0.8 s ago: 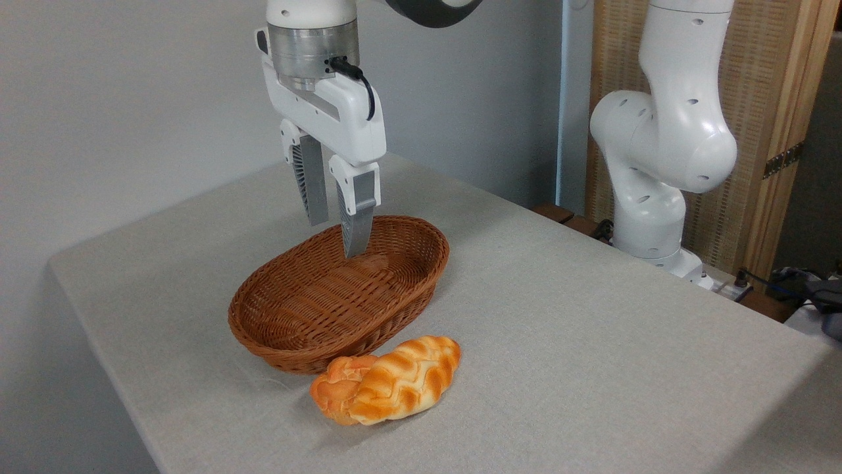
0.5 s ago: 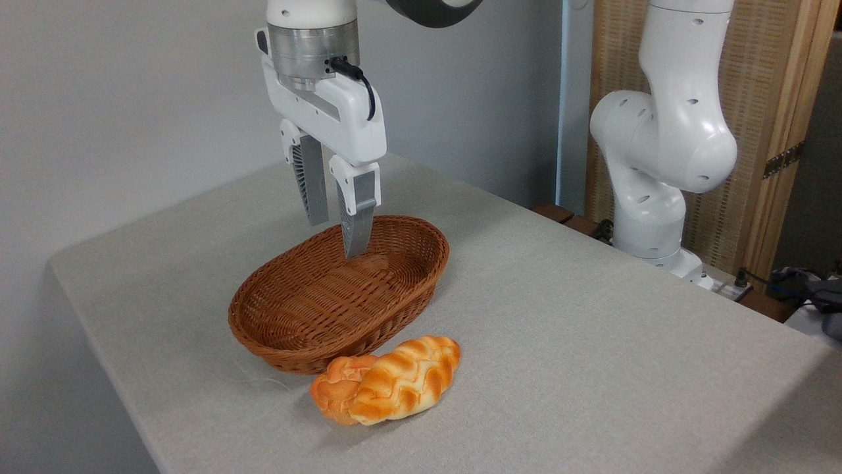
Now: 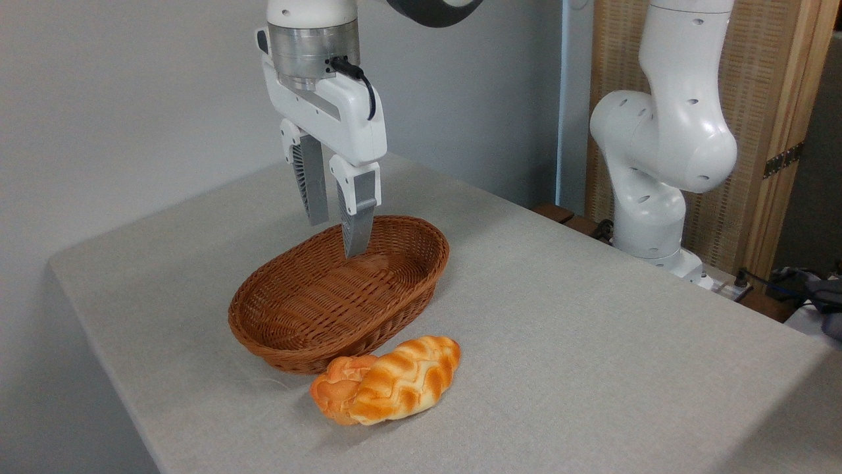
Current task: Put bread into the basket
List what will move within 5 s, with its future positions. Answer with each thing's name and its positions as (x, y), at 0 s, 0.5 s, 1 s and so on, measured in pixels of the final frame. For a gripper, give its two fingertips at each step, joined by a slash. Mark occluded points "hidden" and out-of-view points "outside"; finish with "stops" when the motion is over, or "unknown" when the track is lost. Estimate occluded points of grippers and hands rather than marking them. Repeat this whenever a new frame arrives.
long braided bread loaf: (405, 381) (405, 381) (405, 381) (405, 381) (405, 381) (406, 381) (407, 381) (409, 383) (409, 382) (401, 372) (368, 329)
robot gripper: (318, 222)/(355, 255) (328, 230)/(364, 263) (373, 273)/(405, 315) (392, 307)/(423, 353) (394, 335)/(425, 382) (396, 360)/(428, 407) (398, 368)/(428, 415) (401, 379)/(425, 412) (402, 378)/(419, 403) (393, 365)/(408, 387) (361, 322)/(374, 342)

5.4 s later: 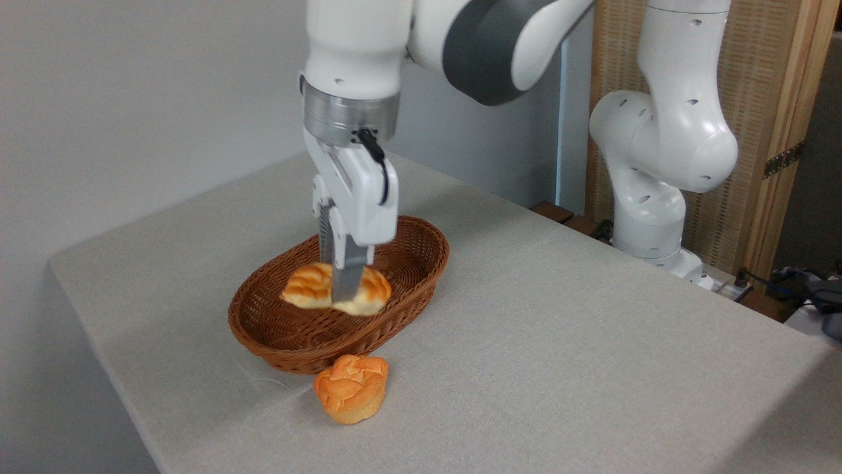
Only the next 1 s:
long braided bread loaf: (337, 288) (336, 301) (336, 313)
robot gripper: (331, 282)/(343, 302) (329, 260)/(344, 287) (327, 237)/(345, 273)

